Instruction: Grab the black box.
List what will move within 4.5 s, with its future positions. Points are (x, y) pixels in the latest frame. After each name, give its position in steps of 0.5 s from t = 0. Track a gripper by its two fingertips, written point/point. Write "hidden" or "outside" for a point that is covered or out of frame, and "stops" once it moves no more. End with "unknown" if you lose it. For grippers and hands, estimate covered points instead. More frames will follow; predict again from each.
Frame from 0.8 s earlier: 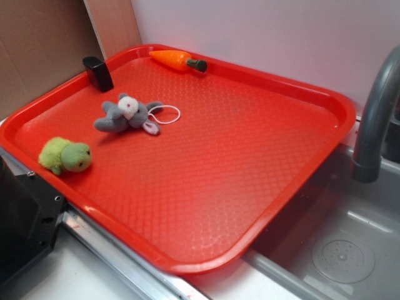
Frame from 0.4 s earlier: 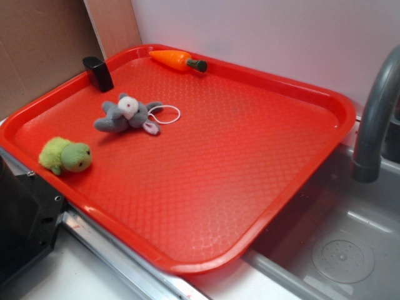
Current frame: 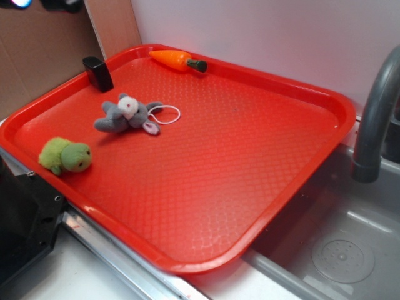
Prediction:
black box: (98, 74) (98, 74) (98, 74) (98, 74) (98, 74) (98, 74) (98, 74) (99, 74) (102, 73) (91, 56)
robot's right gripper: outside (63, 33)/(114, 31) (64, 34)/(114, 32) (64, 34)/(114, 32) (62, 42)/(110, 36) (87, 52)/(131, 47) (91, 58)/(132, 51) (79, 64)/(119, 56) (93, 74)/(126, 69) (95, 40)/(122, 38)

